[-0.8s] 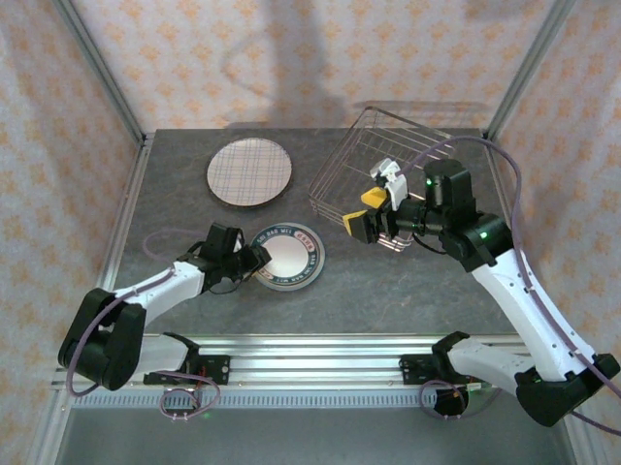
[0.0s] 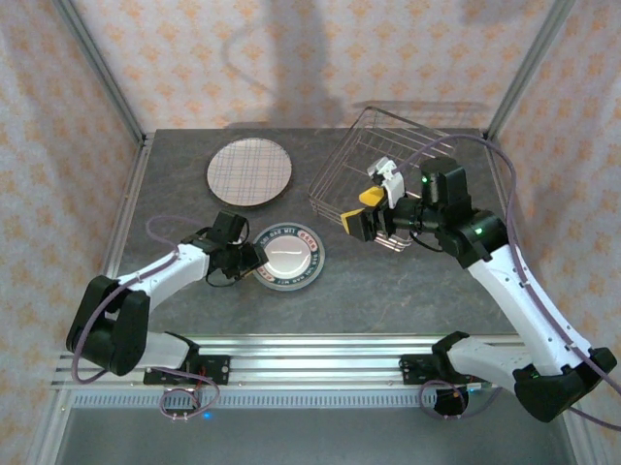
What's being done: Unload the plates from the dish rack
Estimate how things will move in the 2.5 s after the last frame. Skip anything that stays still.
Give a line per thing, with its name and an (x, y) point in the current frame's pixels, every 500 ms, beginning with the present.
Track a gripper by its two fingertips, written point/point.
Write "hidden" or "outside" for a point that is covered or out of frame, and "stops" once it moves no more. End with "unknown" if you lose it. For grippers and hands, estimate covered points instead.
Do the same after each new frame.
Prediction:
robot's left gripper: (251, 269)/(263, 261) (238, 261)/(261, 248) (190, 230)/(217, 206) (151, 254)/(186, 241) (168, 230)/(201, 220) (175, 219)/(208, 211)
robot's right gripper: (343, 217)/(360, 199) (352, 199)/(378, 185) (462, 199)/(494, 224) (435, 232)/(468, 246) (425, 218)/(457, 228) (424, 214)/(456, 223)

